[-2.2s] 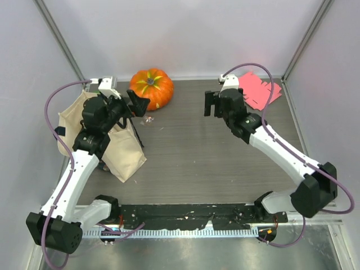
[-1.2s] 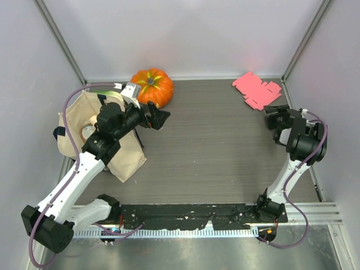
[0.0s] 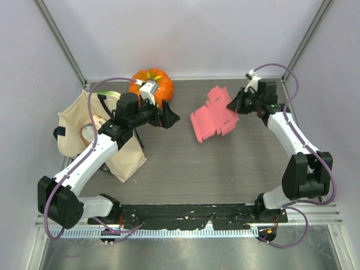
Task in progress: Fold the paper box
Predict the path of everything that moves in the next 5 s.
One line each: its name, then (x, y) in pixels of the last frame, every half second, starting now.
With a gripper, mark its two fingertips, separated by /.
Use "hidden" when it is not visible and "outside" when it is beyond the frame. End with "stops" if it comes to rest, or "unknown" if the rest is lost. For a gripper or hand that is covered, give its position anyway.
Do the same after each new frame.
pink paper box: (214, 115) (196, 148) (192, 150) (192, 146) (192, 144) (190, 148) (190, 152) (189, 151) (187, 153) (185, 151) (182, 146)
robot's left gripper: (165, 113)/(180, 118) (166, 115)/(180, 121) (171, 121)/(180, 129) (180, 129)/(180, 129) (182, 130)/(182, 130) (155, 108)/(166, 114) (169, 113)/(175, 115) (181, 123)/(186, 126) (174, 117)/(182, 123) (177, 120)/(183, 124) (184, 124)/(187, 127)
robot's right gripper: (228, 107)/(229, 107) (202, 139)/(202, 138) (200, 134)/(200, 134) (199, 133)/(201, 128) (197, 130)/(198, 126) (200, 125)/(200, 125) (193, 139)/(193, 138) (191, 136)/(191, 136) (190, 138)/(190, 138) (187, 138)/(188, 137) (186, 132)/(186, 132)

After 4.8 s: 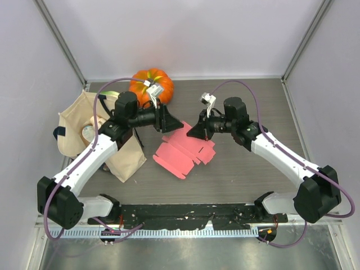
pink paper box: (184, 148) (182, 142) (197, 133) (195, 136) (194, 144) (200, 149) (200, 156) (199, 158) (198, 159) (198, 158) (201, 151)
robot's left gripper: (180, 122)/(184, 125) (183, 127)/(189, 133) (166, 115)/(171, 116) (176, 122)/(179, 123) (180, 126)/(184, 128) (174, 121)/(183, 126) (183, 132)/(190, 136) (189, 133)/(191, 135) (189, 133)/(189, 133) (190, 133)/(190, 133) (185, 133)/(185, 133)
robot's right gripper: (187, 134)/(187, 134) (187, 128)/(187, 128) (206, 119)/(206, 119) (204, 121)/(204, 121) (201, 125)/(201, 125) (200, 137)/(201, 137) (199, 141)/(200, 141) (198, 142)/(198, 142) (198, 142)/(198, 141) (198, 142)/(199, 141) (207, 125)/(221, 127)

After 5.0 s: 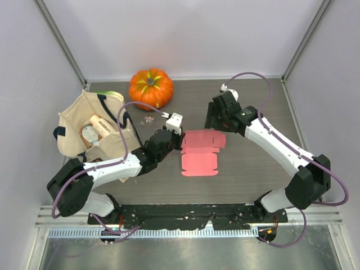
robot's left gripper: (185, 133)/(185, 133) (184, 132)/(184, 132) (187, 134)/(187, 134) (187, 134)/(187, 134) (176, 135)/(187, 139) (166, 146)/(175, 148) (175, 149)/(184, 152) (182, 148)/(187, 150) (176, 148)/(183, 151) (181, 148)/(187, 150) (181, 145)/(186, 147)
robot's right gripper: (206, 126)/(221, 128) (203, 129)/(211, 141) (199, 124)/(202, 135) (200, 130)/(200, 134) (199, 137)/(199, 137) (200, 137)/(200, 138) (198, 135)/(198, 135) (197, 137)/(197, 137) stops

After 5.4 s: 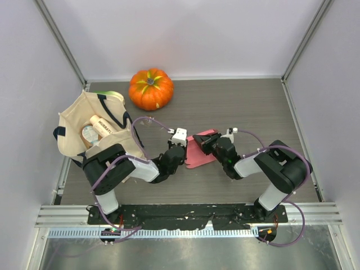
pink paper box: (201, 149) (200, 152) (199, 154) (197, 157) (194, 156) (190, 157) (187, 157) stops
robot's left gripper: (181, 142)/(185, 143) (182, 139)/(183, 139) (175, 144)/(182, 145) (172, 145)/(182, 147) (180, 141)/(181, 141) (173, 143)/(174, 143) (169, 143)/(170, 143) stops
robot's right gripper: (194, 137)/(194, 137) (195, 140)/(195, 140) (193, 143)/(193, 143) (193, 143)/(193, 144) (193, 144)/(196, 148) (213, 135)/(225, 138) (199, 148)/(203, 148) (201, 143)/(201, 143) (194, 145)/(194, 145) (200, 149)/(200, 149) (202, 155)/(203, 155)

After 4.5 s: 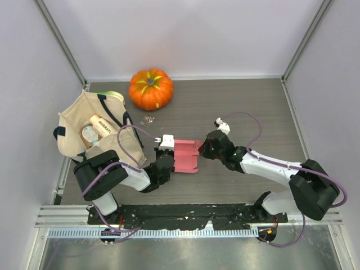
pink paper box: (184, 156) (185, 156) (185, 156) (184, 156) (184, 157) (185, 157) (185, 157) (182, 156) (180, 149) (177, 147) (180, 146)
robot's left gripper: (167, 142)/(168, 142) (167, 143)/(168, 143) (168, 143)/(169, 143) (167, 143)/(168, 143) (167, 144)/(168, 144) (168, 144)/(169, 144) (168, 144)/(169, 144) (164, 145)/(174, 146) (170, 148)/(176, 149) (186, 158)/(186, 158) (189, 157)/(189, 157)
robot's right gripper: (200, 150)/(200, 150) (202, 155)/(203, 155) (198, 153)/(198, 153) (194, 153)/(194, 153) (201, 153)/(202, 153) (204, 148)/(211, 145) (198, 151)/(198, 151) (197, 150)/(197, 150) (199, 149)/(199, 149) stops

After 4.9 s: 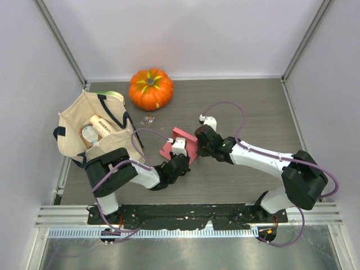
pink paper box: (180, 146) (180, 148) (180, 150) (180, 152) (180, 153) (180, 153) (179, 153) (176, 152) stops
robot's left gripper: (189, 157)/(189, 157) (190, 157)/(191, 157) (191, 158)/(192, 158) (191, 158)/(191, 158) (191, 158)/(191, 158) (191, 158)/(191, 158) (191, 158)/(191, 158) (190, 158)/(190, 158) (177, 156)/(185, 158) (149, 156)/(161, 156) (154, 153)/(163, 153)
robot's right gripper: (200, 150)/(200, 150) (198, 148)/(199, 148) (191, 148)/(194, 150) (193, 138)/(204, 139) (203, 148)/(209, 145) (191, 150)/(196, 145) (187, 145)/(188, 144) (187, 142)/(188, 142) (187, 141)/(187, 141) (186, 143)/(187, 142) (190, 138)/(192, 137)

